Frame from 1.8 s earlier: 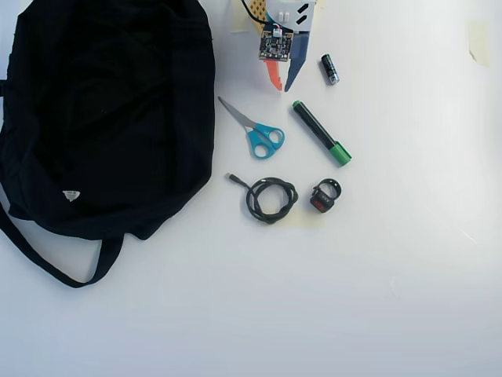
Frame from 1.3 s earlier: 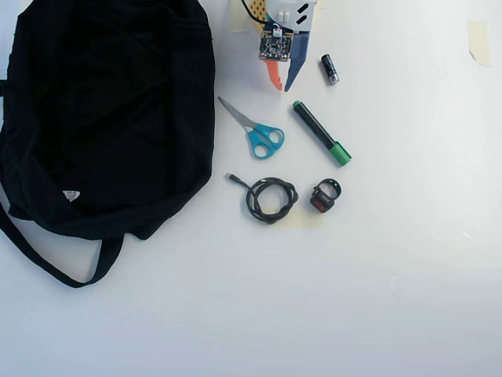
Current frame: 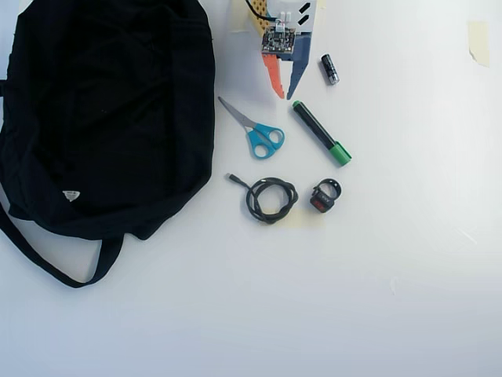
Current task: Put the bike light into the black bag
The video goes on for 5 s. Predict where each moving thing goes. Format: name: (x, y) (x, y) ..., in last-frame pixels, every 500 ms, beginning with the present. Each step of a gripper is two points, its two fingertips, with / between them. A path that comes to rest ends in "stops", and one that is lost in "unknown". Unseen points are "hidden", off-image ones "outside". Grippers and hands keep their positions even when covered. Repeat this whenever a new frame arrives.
orange and blue gripper: (283, 98)/(289, 99) (271, 134)/(277, 134) (261, 200)/(270, 202) (260, 218)/(268, 220) (265, 209)/(273, 211) (274, 178)/(282, 180) (285, 140)/(291, 140) (288, 134)/(294, 134) (291, 129)/(298, 127) (291, 135)/(298, 132) (292, 154)/(299, 148)

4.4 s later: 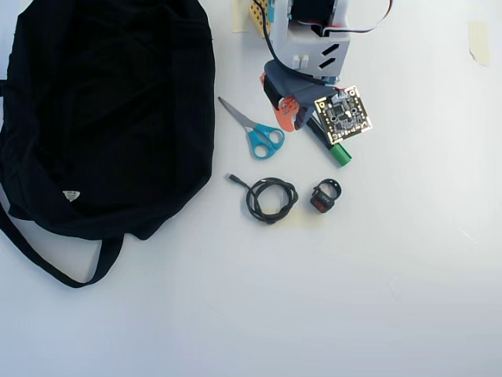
orange and blue gripper: (291, 131)/(297, 129) (292, 150)/(299, 145) (307, 163)/(313, 156) (318, 175)/(324, 167) (325, 186)/(329, 177) (326, 196)/(331, 183) (319, 211)/(331, 186) (313, 222)/(329, 187) (308, 226)/(327, 187) (311, 226)/(329, 186) (312, 224)/(329, 187)

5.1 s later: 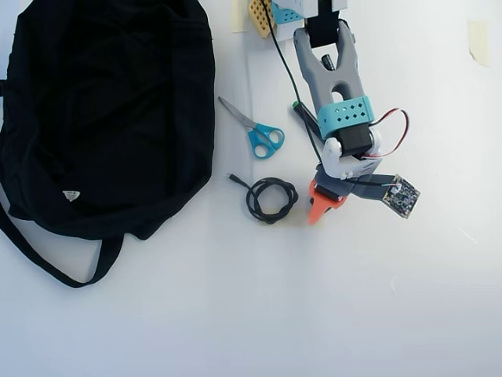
black bike light with ring strap: (325, 196) (325, 196) (327, 195) (348, 191) (368, 183) (366, 165) (347, 128) (332, 87) (322, 93) (267, 99) (179, 80)
orange and blue gripper: (311, 224)/(328, 188) (315, 218)/(328, 188) (320, 211)/(328, 189) (337, 206)/(347, 187) (350, 200)/(366, 182) (344, 182)/(363, 165) (325, 144)/(344, 129) (309, 101)/(329, 90) (297, 106)/(321, 97) (244, 103)/(267, 102) (164, 77)/(179, 84)

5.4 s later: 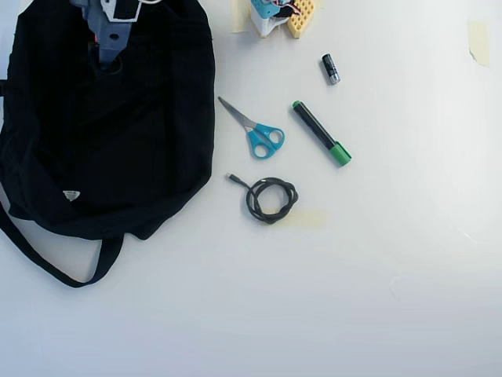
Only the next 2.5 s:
orange and blue gripper: (96, 52)/(104, 65) (103, 11)/(120, 57) (288, 100)/(295, 102) (299, 85)/(305, 86) (295, 87)/(301, 88) (291, 89)/(296, 90)

